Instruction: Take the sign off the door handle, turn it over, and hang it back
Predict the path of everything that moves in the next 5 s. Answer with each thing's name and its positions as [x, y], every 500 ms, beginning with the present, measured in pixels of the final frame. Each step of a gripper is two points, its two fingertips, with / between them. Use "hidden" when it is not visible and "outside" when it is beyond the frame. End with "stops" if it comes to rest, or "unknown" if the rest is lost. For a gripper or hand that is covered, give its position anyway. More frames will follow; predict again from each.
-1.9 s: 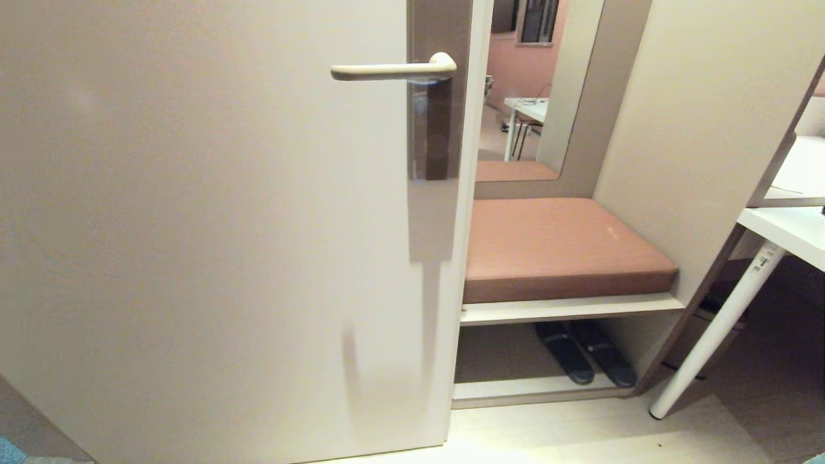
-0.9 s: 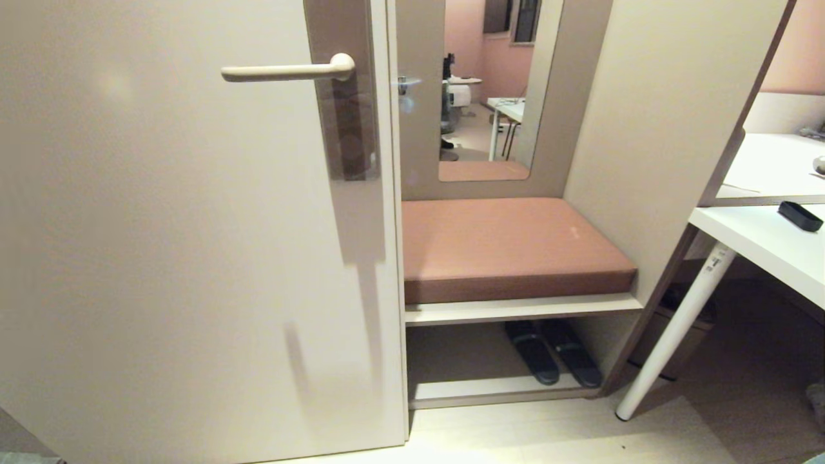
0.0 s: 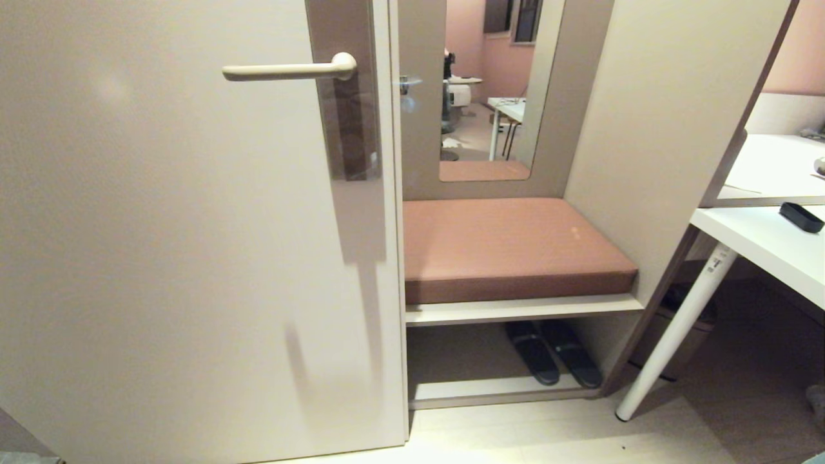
blue do-not-disturb door sign: hidden hidden hidden hidden hidden hidden hidden hidden hidden [819, 253] [798, 202]
robot's left gripper: outside outside outside outside outside outside outside outside outside [76, 318]/[78, 319] [184, 224]/[185, 225]
robot's right gripper: outside outside outside outside outside outside outside outside outside [818, 253]/[820, 253] [773, 218]/[774, 217]

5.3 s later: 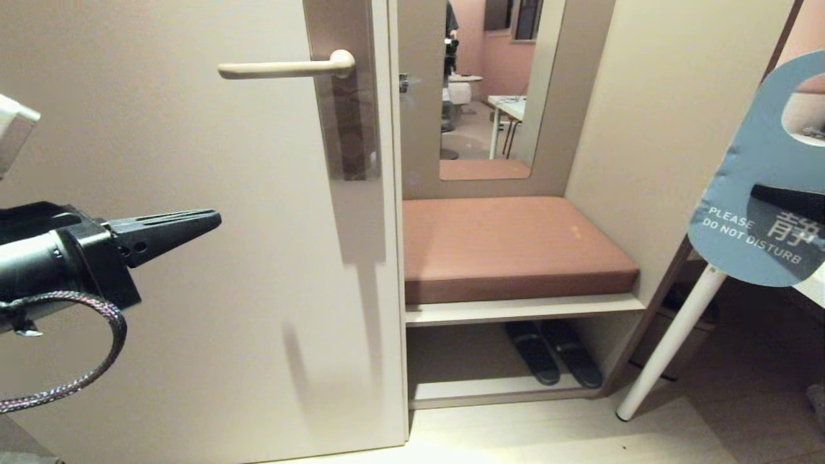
blue do-not-disturb door sign: [781, 171] [723, 154] [665, 136] [607, 125] [548, 119] [535, 127] [520, 135] [505, 143] [490, 150] [471, 150] [455, 150]
robot's left gripper: [213, 220]/[214, 220] [246, 215]/[247, 216] [288, 203]/[289, 203] [338, 211]/[339, 211] [360, 214]/[361, 215] [359, 201]/[383, 221] [380, 189]/[421, 224] [397, 200]/[445, 247] [405, 208]/[456, 256] [421, 215]/[478, 270] [430, 216]/[489, 273]
robot's right gripper: [752, 185]/[753, 185] [700, 154]/[701, 154] [629, 159]/[629, 158] [560, 147]/[560, 146] [516, 146]/[516, 145] [503, 155]/[503, 154] [476, 165]/[476, 164] [465, 171]/[465, 170] [457, 194]/[456, 192] [444, 199]/[443, 198] [417, 199]/[417, 198]

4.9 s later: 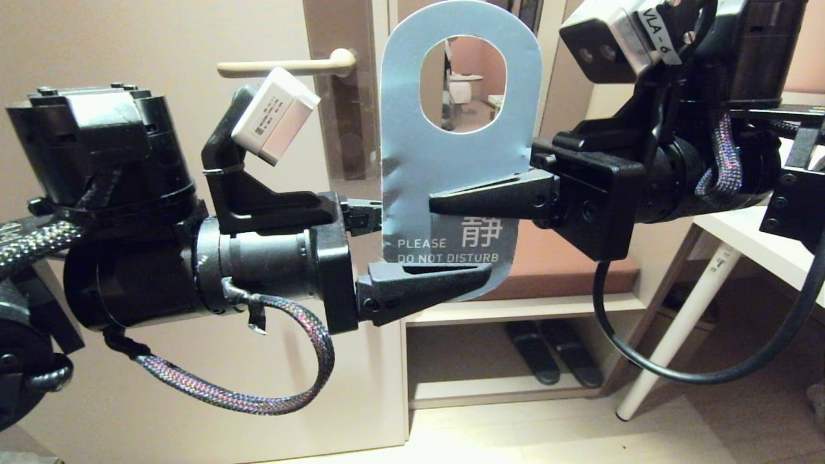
blue do-not-disturb door sign: [458, 150] [449, 150] [440, 150] [431, 150] [425, 154] [420, 159] [418, 159] [419, 155] [423, 154] stops
robot's left gripper: [429, 217]/[488, 275] [430, 215]/[490, 271] [442, 223]/[506, 287] [444, 223]/[509, 289] [444, 219]/[509, 285] [443, 223]/[508, 291] [442, 225]/[506, 295] [454, 236]/[485, 271] [464, 247]/[472, 257] [464, 247]/[473, 256] [460, 257]/[468, 267]
robot's right gripper: [425, 197]/[424, 195] [409, 204]/[408, 203] [405, 201]/[404, 200] [398, 205]/[398, 204] [396, 211]/[396, 209] [393, 210]/[392, 208] [392, 207]/[392, 206] [392, 207]/[392, 205] [392, 206]/[392, 205] [393, 213]/[392, 200] [396, 229]/[392, 187]

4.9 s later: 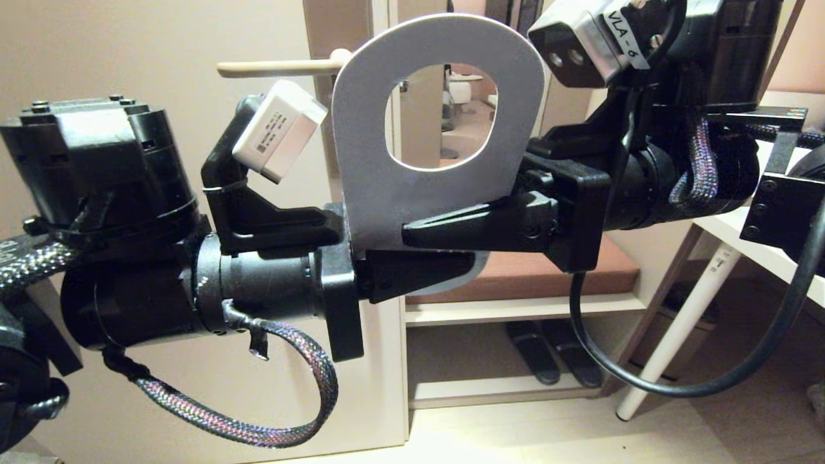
blue do-not-disturb door sign: [431, 155] [410, 158] [365, 144] [312, 130] [270, 138] [249, 153] [239, 163] [223, 177] [203, 182] [192, 188] [186, 194]
robot's left gripper: [462, 252]/[470, 262] [445, 252]/[453, 262] [412, 234]/[419, 242] [372, 213]/[378, 220] [333, 211]/[339, 217] [310, 222]/[316, 228] [306, 228]/[312, 234] [297, 240]/[302, 247] [287, 250]/[293, 258] [282, 256]/[286, 265] [285, 264]/[290, 273]
robot's right gripper: [395, 226]/[391, 190] [406, 226]/[398, 177] [448, 191]/[430, 147] [474, 155]/[460, 121] [481, 124]/[497, 105] [511, 123]/[563, 114] [575, 145]/[620, 141] [645, 200]/[646, 199] [728, 267]/[730, 267] [816, 354]/[818, 354] outside

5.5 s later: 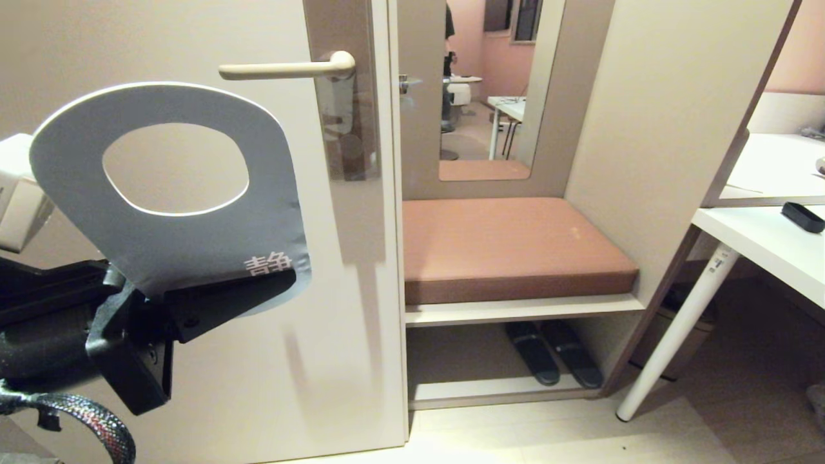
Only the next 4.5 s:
blue do-not-disturb door sign: [179, 200] [181, 197] [183, 194] [155, 187] [165, 151] [197, 125] [187, 131] [193, 128] [206, 121] [215, 120]
robot's left gripper: [284, 265]/[289, 274] [267, 256]/[274, 263] [243, 247]/[252, 252] [210, 236]/[219, 239] [212, 207]/[221, 208] [232, 174]/[241, 174] [220, 181]/[228, 179] [219, 177]/[227, 175] [227, 167]/[235, 165] [236, 164]/[244, 162]

